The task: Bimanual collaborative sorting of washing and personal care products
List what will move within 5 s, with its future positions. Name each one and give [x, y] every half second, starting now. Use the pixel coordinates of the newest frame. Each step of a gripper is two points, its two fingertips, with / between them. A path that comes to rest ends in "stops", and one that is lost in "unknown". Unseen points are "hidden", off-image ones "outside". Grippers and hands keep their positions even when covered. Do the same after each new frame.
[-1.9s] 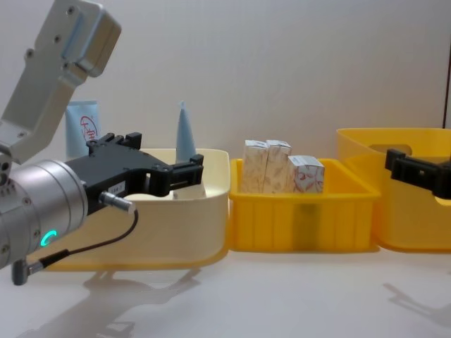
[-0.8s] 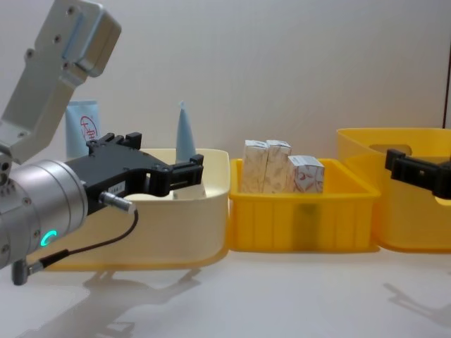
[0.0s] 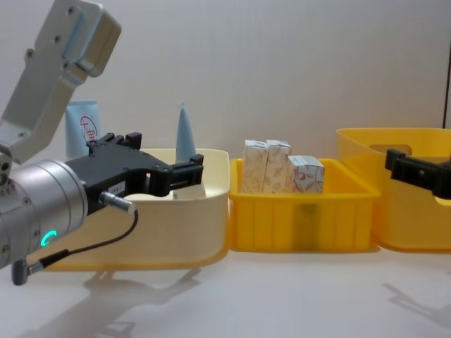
white tissue pack with red pattern: [304, 193] [304, 193] [304, 193] [304, 193] [304, 193] [304, 193] [304, 193] [306, 193] [314, 193] stops
right gripper: [389, 159]/[450, 156] [368, 142]/[433, 138] [343, 136]/[395, 128] [309, 144]/[353, 137] [284, 155]/[330, 150] [275, 167]/[327, 161] [277, 172]/[334, 167] [281, 173]/[338, 170] [294, 171]/[331, 170] [300, 171]/[329, 170] [299, 170]/[329, 168]

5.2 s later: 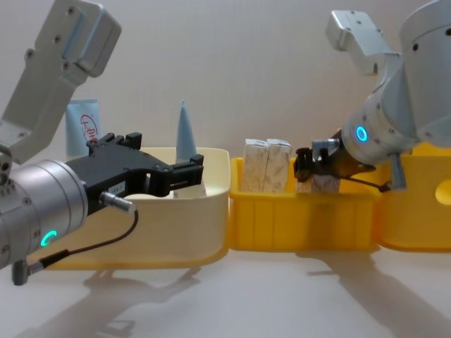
white tissue pack with red pattern: [316, 191] [319, 148] [358, 83] [406, 77] [450, 91] [446, 92] [437, 171] [437, 204] [437, 211] stops
left gripper: [135, 139]/[198, 163] [135, 139]/[198, 163] [135, 139]/[198, 163] [135, 139]/[198, 163] [135, 139]/[198, 163] [135, 139]/[198, 163] [135, 139]/[198, 163] [135, 139]/[198, 163] [141, 126]/[203, 149] [143, 121]/[203, 140] [151, 120]/[209, 135]
right gripper: [299, 169]/[328, 168] [304, 122]/[334, 122] [343, 52]/[373, 53] [392, 46]/[414, 47] [435, 62]/[450, 63] [428, 64]/[450, 65] [417, 65]/[450, 68] [407, 66]/[450, 70] stops

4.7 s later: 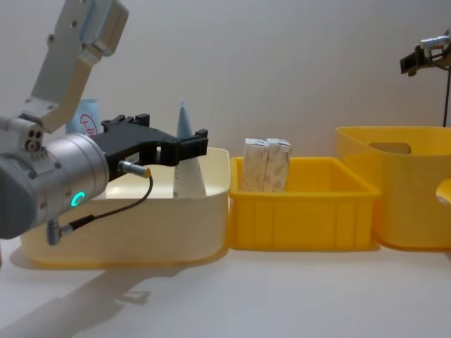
blue and white cream tube: [188, 170] [188, 170] [189, 169] [190, 167] [190, 167] [190, 165] [189, 162] [189, 160] [195, 109] [200, 58] [212, 29]
left gripper: [144, 120]/[203, 137] [158, 119]/[214, 134] [171, 120]/[215, 131] [185, 127]/[207, 129] [190, 129]/[203, 129] [190, 127]/[202, 127] [190, 124]/[202, 124] [190, 121]/[202, 121] [192, 67]/[203, 67] [194, 14]/[205, 13] outside
right gripper: [403, 66]/[450, 70] [403, 66]/[450, 70] [403, 66]/[450, 70] [403, 66]/[450, 70] [403, 66]/[450, 70] [403, 66]/[450, 70] [403, 66]/[450, 70] [403, 66]/[450, 70] [398, 62]/[450, 65] [392, 57]/[450, 60] [367, 54]/[417, 51]

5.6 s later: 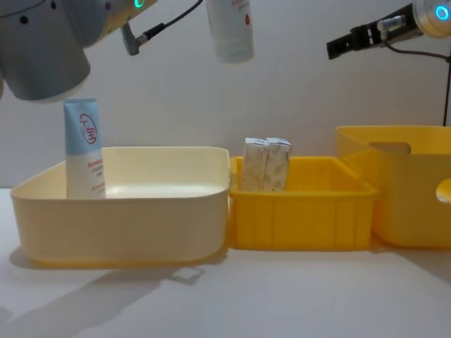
blue and white cream tube: [228, 1] [225, 1] [224, 1] [224, 4] [224, 9] [226, 13] [229, 14] [229, 12] [226, 11] [223, 10] [219, 10]
right gripper: [330, 51]/[366, 41] [305, 47]/[338, 36] [282, 46]/[311, 34] [281, 58]/[303, 46] [288, 58]/[305, 47] [278, 54]/[296, 44] [261, 51]/[279, 41] [241, 47]/[260, 37] [219, 42]/[240, 32] [208, 38]/[227, 30] [204, 36]/[218, 29]

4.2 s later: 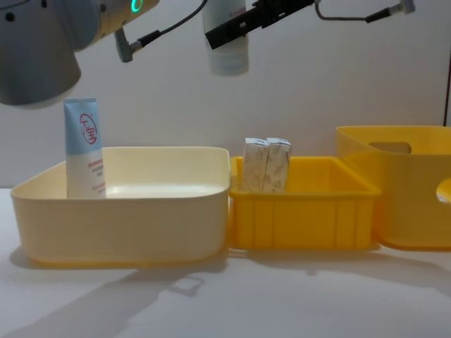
blue and white cream tube: [225, 11] [221, 10] [218, 10] [217, 10] [216, 10] [218, 9] [233, 6] [279, 0] [330, 0] [379, 17] [409, 63]
right gripper: [210, 40]/[233, 30] [206, 37]/[224, 30] [202, 35]/[215, 29] [202, 34]/[214, 29] [202, 34]/[214, 29] [203, 33]/[215, 28] [218, 27]/[231, 23] [265, 9]/[279, 5] [315, 6]/[332, 3] [364, 43]/[385, 39] [397, 93]/[421, 90]

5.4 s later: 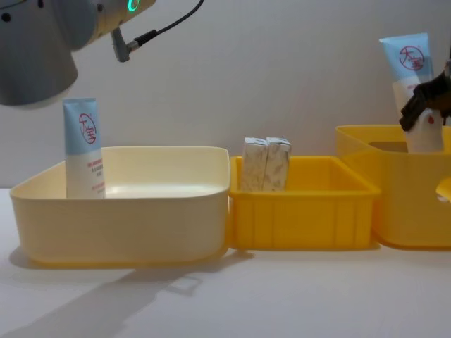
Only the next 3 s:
blue and white cream tube: [416, 96] [419, 109] [411, 138] [400, 172] stops
right gripper: [404, 125]/[430, 121] [407, 135]/[433, 132] [404, 139]/[439, 135] [400, 140]/[445, 137] stops

